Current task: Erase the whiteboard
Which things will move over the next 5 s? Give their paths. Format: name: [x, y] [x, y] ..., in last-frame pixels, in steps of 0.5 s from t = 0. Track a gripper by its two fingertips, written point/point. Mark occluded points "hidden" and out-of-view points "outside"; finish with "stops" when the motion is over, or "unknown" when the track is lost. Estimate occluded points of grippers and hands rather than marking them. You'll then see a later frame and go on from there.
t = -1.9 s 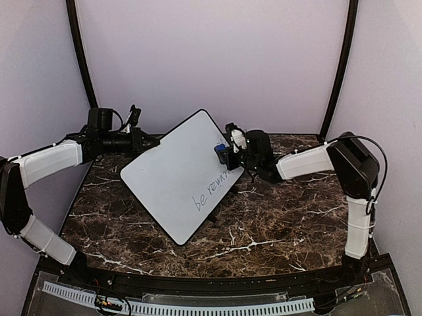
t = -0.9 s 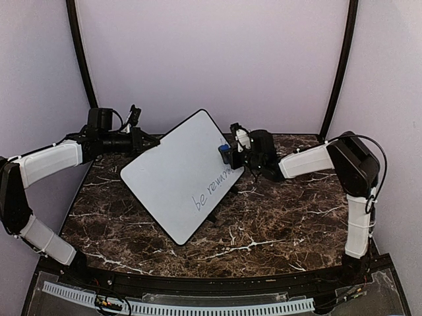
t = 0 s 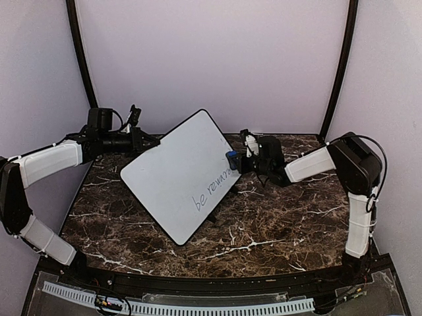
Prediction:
blue eraser: [233, 160] [222, 143] [224, 147] [223, 146] [220, 140] [232, 158] [218, 159] [221, 159] [222, 159] [193, 176] [181, 189]
robot's right gripper: [230, 158]/[233, 157] [214, 131]/[218, 131] [224, 152]/[228, 152] [217, 138]/[221, 139] [220, 141]/[224, 142] [231, 156]/[234, 157] [210, 159]/[214, 160] [223, 156]/[227, 157] [222, 156]/[226, 156] [190, 177]/[194, 174] [175, 193]/[178, 189]

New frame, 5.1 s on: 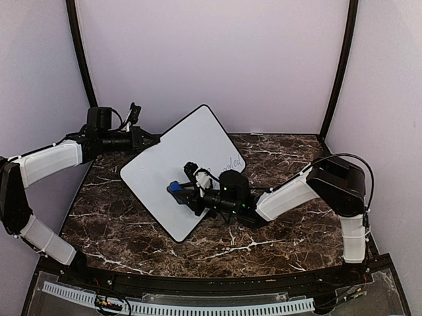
blue eraser: [177, 192] [191, 184] [183, 210] [172, 235] [179, 212] [192, 184] [193, 192] [193, 201] [194, 208] [197, 208] [195, 189]
robot's right gripper: [176, 191]/[179, 188] [191, 179]/[195, 176] [178, 212]/[181, 207] [173, 237]/[174, 231] [174, 210]/[176, 204] [191, 183]/[195, 178] [201, 207]/[204, 202] [202, 216]/[205, 212] [193, 205]/[196, 201] [198, 208]/[202, 203] [192, 185]/[195, 181]

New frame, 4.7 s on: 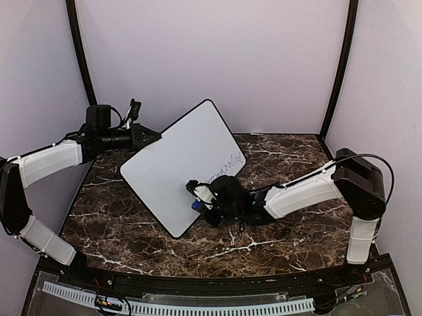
blue eraser: [199, 209] [193, 179] [201, 193] [208, 203] [205, 191] [208, 192] [208, 187] [205, 173] [206, 170] [207, 168] [215, 180]
robot's right gripper: [199, 207]/[202, 202] [190, 179]/[194, 175] [200, 196]/[204, 192] [208, 204]/[211, 200] [204, 191]/[208, 187] [204, 188]/[207, 185] [209, 195]/[213, 191] [203, 172]/[207, 168] [216, 191]/[219, 188] [208, 175]/[212, 171] [213, 180]/[217, 177]

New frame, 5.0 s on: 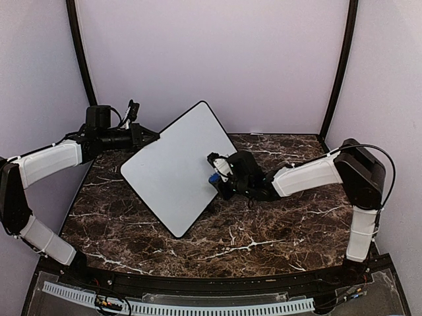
blue eraser: [216, 182] [217, 180] [215, 174] [222, 185] [220, 175] [225, 184] [228, 184] [229, 180] [225, 163] [231, 177] [226, 161]
robot's right gripper: [214, 183]/[218, 179] [215, 181]/[219, 178] [212, 174]/[216, 171] [221, 185]/[224, 182] [217, 175]/[221, 172] [224, 187]/[227, 184] [216, 164]/[220, 162] [227, 184]/[231, 182] [222, 161]/[226, 160] [229, 178]/[233, 176] [224, 158]/[228, 156]

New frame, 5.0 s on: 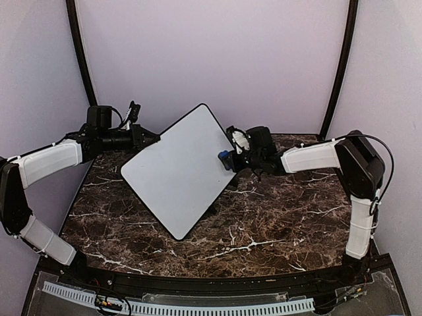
blue eraser: [226, 159] [237, 178] [231, 167] [230, 170] [233, 176] [234, 177] [239, 176] [242, 175] [233, 153] [238, 168] [232, 152]
robot's right gripper: [224, 158]/[228, 157] [235, 177]/[239, 175] [226, 156]/[229, 154] [230, 173]/[233, 172] [231, 178]/[235, 176] [231, 175]/[234, 173] [226, 157]/[229, 155] [241, 176]/[244, 175] [230, 152]/[233, 150] [237, 170]/[240, 168] [230, 151]/[233, 150]

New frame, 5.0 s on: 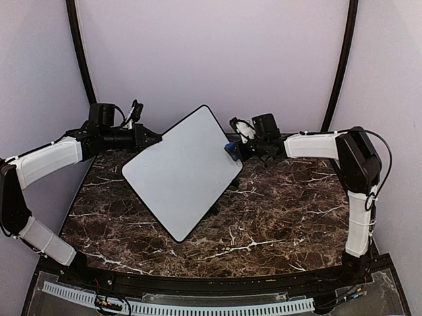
blue eraser: [231, 150] [242, 165] [242, 165] [237, 155] [242, 172] [232, 161] [235, 169] [230, 178] [216, 194] [204, 206] [196, 209]
robot's right gripper: [230, 150]/[233, 149] [244, 172]/[247, 170] [239, 162]/[242, 161] [234, 155]/[237, 153] [241, 174]/[244, 173] [230, 161]/[233, 159] [233, 169]/[236, 167] [229, 179]/[232, 176] [218, 194]/[221, 191] [202, 210]/[204, 206] [189, 210]/[191, 205]

